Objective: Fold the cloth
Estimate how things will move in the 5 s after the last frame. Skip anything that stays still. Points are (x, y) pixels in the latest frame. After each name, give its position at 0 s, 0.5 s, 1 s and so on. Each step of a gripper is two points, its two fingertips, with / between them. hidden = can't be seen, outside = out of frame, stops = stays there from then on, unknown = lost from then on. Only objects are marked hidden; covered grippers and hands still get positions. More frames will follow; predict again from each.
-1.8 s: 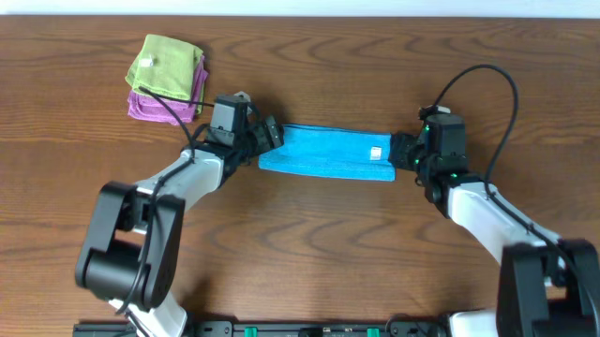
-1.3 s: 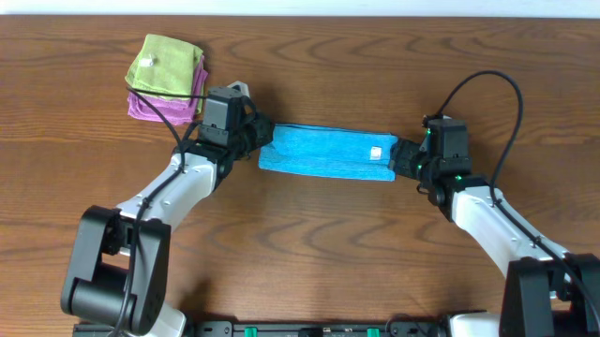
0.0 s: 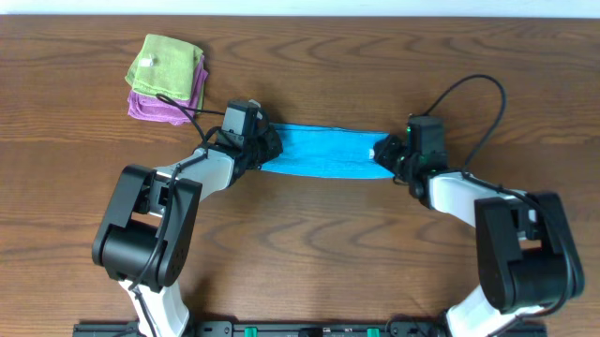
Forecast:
blue cloth: (327, 151) (318, 148) (310, 146) (301, 143) (297, 146) (294, 148) (294, 148) (294, 148) (296, 147) (300, 136) (290, 108)
robot's left gripper: (287, 137)/(287, 137) (288, 138)/(289, 138) (292, 133)/(292, 132) (259, 120)/(259, 120) (243, 117)/(246, 116) (223, 134)/(244, 123) (219, 149)/(249, 129) (251, 156)/(277, 135) (275, 161)/(300, 140) (296, 151)/(297, 150) (295, 100)/(296, 99)
robot's right gripper: (377, 146)/(382, 150) (375, 120)/(375, 120) (342, 117)/(342, 117) (293, 122)/(293, 122) (254, 142)/(285, 138) (247, 135)/(285, 126) (285, 128)/(327, 124) (333, 154)/(376, 147) (391, 194)/(436, 191) (396, 228)/(439, 230) (396, 229)/(439, 231)

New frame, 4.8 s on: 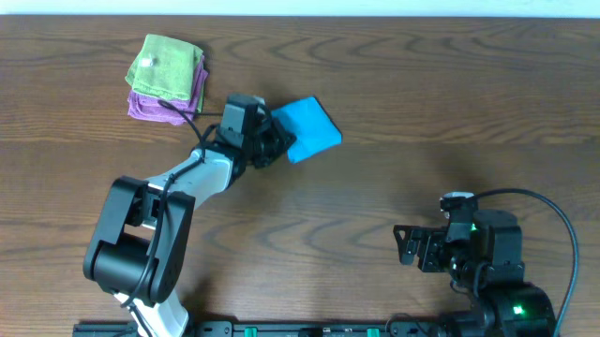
blue cloth: (303, 130) (251, 68) (189, 28) (173, 44) (170, 54) (170, 57) (170, 59) (169, 60) stops
robot's left gripper: (301, 132)/(301, 132) (256, 41)/(257, 40) (187, 7)/(188, 7) (182, 21)/(183, 20) (173, 47)/(175, 45) (152, 68)/(179, 51) (128, 63)/(166, 38) (150, 32)/(151, 31) (153, 60)/(153, 60) (147, 60)/(151, 57) (127, 54)/(163, 28)

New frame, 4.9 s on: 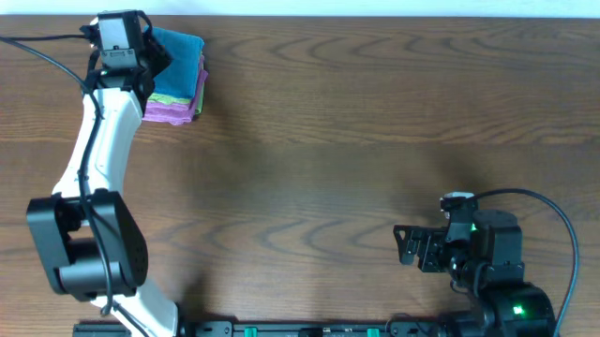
robot's left gripper: (130, 55)/(157, 35) (110, 47)/(151, 18) (91, 128)/(141, 96) (80, 218)/(133, 187) (115, 241)/(163, 221) (134, 241)/(181, 229) (136, 238)/(185, 234) stops
robot's right gripper: (396, 229)/(439, 231) (396, 229)/(439, 231) (396, 229)/(439, 231) (396, 229)/(439, 231) (396, 229)/(439, 231) (396, 229)/(439, 231) (396, 229)/(439, 231) (396, 229)/(439, 231) (411, 227)/(458, 226) (410, 233)/(457, 228) (411, 233)/(458, 228)

